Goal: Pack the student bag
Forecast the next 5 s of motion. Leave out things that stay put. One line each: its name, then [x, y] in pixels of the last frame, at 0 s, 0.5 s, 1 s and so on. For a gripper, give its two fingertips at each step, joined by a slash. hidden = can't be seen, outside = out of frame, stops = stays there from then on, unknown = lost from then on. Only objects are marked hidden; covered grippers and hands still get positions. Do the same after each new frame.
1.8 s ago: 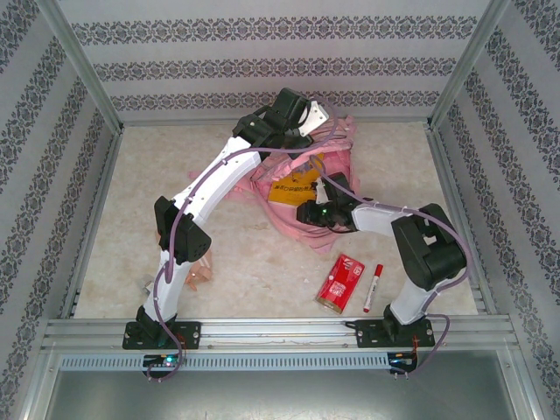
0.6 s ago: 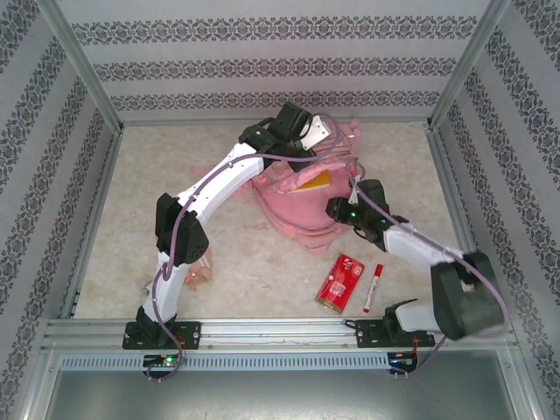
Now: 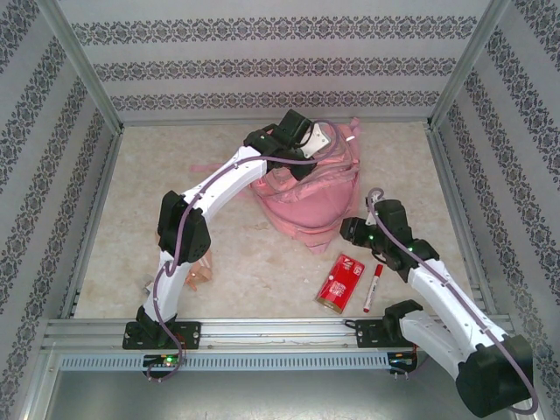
pink backpack: [307, 185] [305, 182] [306, 180] [303, 179] [288, 171] [281, 166] [281, 163] [278, 164] stops
robot's left gripper: [307, 163]/[310, 166] [262, 147]/[282, 154] [244, 180]/[264, 178] [254, 177]/[255, 177] [240, 209]/[253, 205] [230, 203]/[246, 196] [236, 192]/[236, 192] [250, 198]/[250, 198] stops
robot's right gripper: [344, 225]/[354, 228] [326, 214]/[337, 214] [299, 213]/[310, 212] [297, 223]/[306, 222] [327, 187]/[334, 188] [281, 216]/[289, 214] [261, 219]/[268, 216] [283, 205]/[291, 202] [264, 219]/[274, 212] [267, 211]/[269, 210] [281, 213]/[281, 213]

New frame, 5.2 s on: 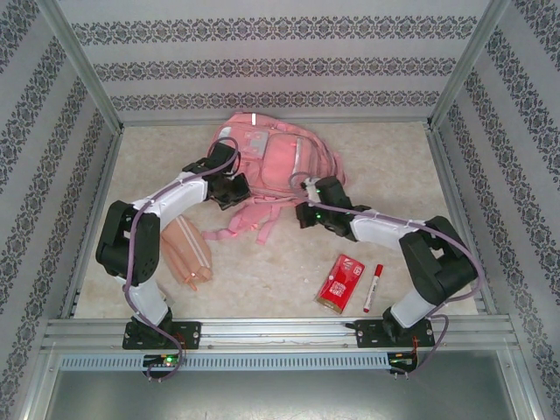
pink backpack: [274, 163] [267, 160] [271, 160] [271, 160] [271, 160] [257, 158] [248, 157] [248, 156] [248, 155] [251, 156] [253, 156]
robot's left gripper: [245, 197]/[246, 197] [226, 179]/[226, 179] [231, 187]/[231, 187] [232, 187]/[232, 187] [232, 187]/[232, 187] [213, 172]/[213, 172] [201, 178]/[214, 170] [227, 199]/[239, 189] [234, 197]/[235, 197] [242, 194]/[242, 194] [242, 195]/[242, 195]
robot's right gripper: [298, 210]/[298, 210] [306, 217]/[310, 216] [270, 207]/[284, 207] [272, 206]/[280, 206] [281, 204]/[281, 204] [322, 210]/[322, 210] [269, 211]/[280, 212] [250, 209]/[262, 212] [252, 209]/[262, 211] [258, 208]/[270, 208] [265, 205]/[266, 205]

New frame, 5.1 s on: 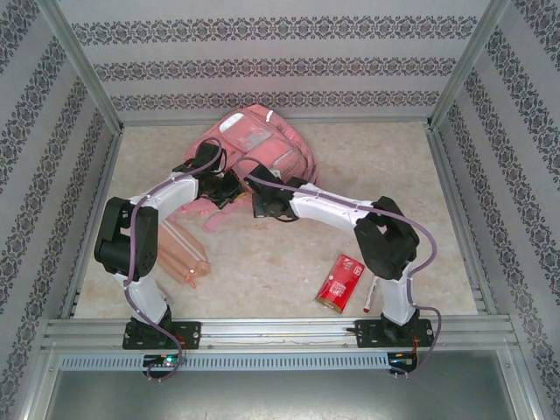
pink backpack: [253, 156] [252, 160] [251, 160] [251, 160] [251, 160] [252, 161] [252, 161] [252, 169] stops
robot's left gripper: [242, 194]/[242, 194] [230, 189]/[230, 189] [226, 187]/[226, 187] [226, 187]/[226, 187] [226, 189]/[226, 189] [227, 189]/[227, 189] [226, 189]/[226, 189] [202, 163]/[214, 159] [222, 218]/[237, 210] [224, 219]/[229, 216] [226, 210]/[226, 210]
robot's right gripper: [267, 206]/[268, 206] [308, 207]/[308, 207] [269, 215]/[282, 213] [262, 210]/[270, 207] [260, 211]/[265, 208] [267, 211]/[267, 211] [303, 202]/[303, 202] [277, 213]/[277, 213] [258, 220]/[258, 220] [262, 222]/[262, 222] [303, 206]/[303, 206]

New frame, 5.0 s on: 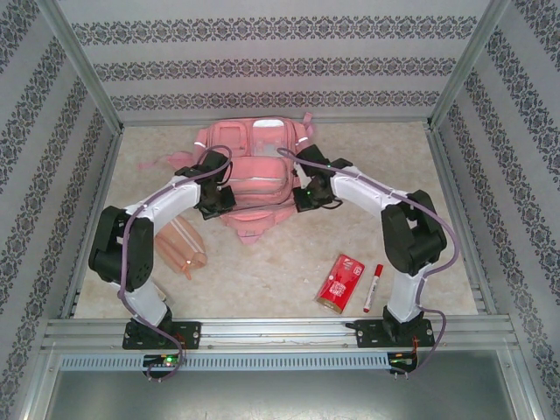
pink backpack: [254, 172] [272, 165] [272, 167] [273, 170] [274, 172] [275, 172] [275, 171] [274, 171] [272, 176] stops
robot's left gripper: [225, 210]/[226, 210] [221, 183]/[227, 183] [232, 207]/[246, 206] [230, 221]/[240, 218] [239, 217]/[251, 214] [269, 168]/[287, 181] [275, 189]/[285, 197] [281, 181]/[281, 181] [283, 178]/[283, 178] stops
robot's right gripper: [303, 206]/[303, 206] [316, 203]/[316, 203] [290, 223]/[290, 223] [321, 206]/[321, 206] [338, 198]/[346, 199] [347, 179]/[364, 182] [348, 166]/[378, 169] [324, 177]/[341, 168] [320, 182]/[327, 171] [320, 183]/[322, 180] [322, 187]/[322, 187]

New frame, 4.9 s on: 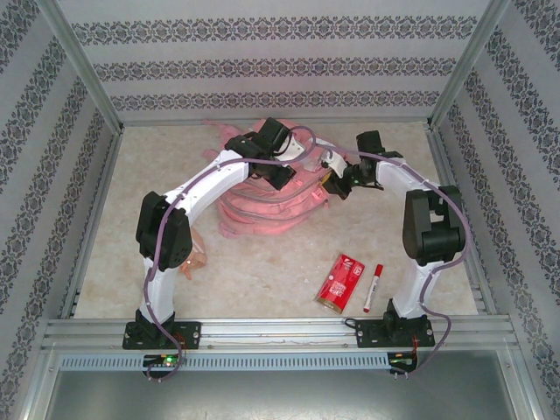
pink backpack: [274, 178] [277, 179] [281, 179] [284, 178] [285, 177] [284, 177] [283, 176] [283, 174] [283, 174] [288, 178] [288, 182]
robot's left gripper: [285, 178]/[285, 178] [288, 177]/[288, 177] [290, 181]/[291, 181] [279, 183]/[291, 185] [264, 225]/[277, 222] [265, 218]/[279, 214] [266, 203]/[281, 197] [268, 213]/[282, 209] [273, 208]/[276, 208] [260, 211]/[262, 211] [257, 212]/[257, 212]
robot's right gripper: [321, 186]/[321, 186] [319, 191]/[319, 191] [291, 215]/[291, 215] [298, 215]/[303, 204] [295, 200]/[295, 181] [290, 201]/[290, 200] [286, 183]/[286, 183] [283, 177]/[283, 177] [282, 178]/[282, 178] [285, 189]/[285, 189] [290, 192]/[290, 192]

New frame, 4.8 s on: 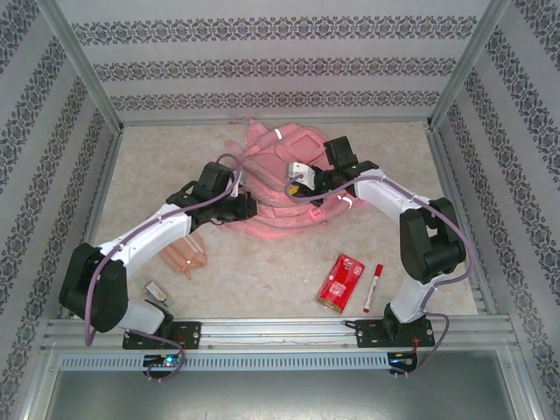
pink backpack: [288, 181] [288, 184] [304, 191] [310, 194] [318, 198] [325, 201] [316, 201] [304, 198] [296, 190] stops
robot's left gripper: [256, 210]/[256, 210] [243, 203]/[243, 203] [266, 210]/[266, 210] [269, 209]/[269, 209] [260, 208]/[260, 208] [281, 216]/[281, 216] [259, 191]/[259, 191] [239, 174]/[247, 173] [222, 173]/[236, 174] [242, 178]/[255, 184] [170, 242]/[187, 229]
robot's right gripper: [290, 192]/[290, 192] [294, 196]/[294, 196] [293, 209]/[297, 185] [293, 207]/[293, 207] [302, 216]/[306, 197] [297, 218]/[299, 207] [298, 212]/[298, 211] [288, 203]/[288, 202] [270, 198]/[270, 188] [297, 194]/[321, 173] [266, 235]/[284, 221]

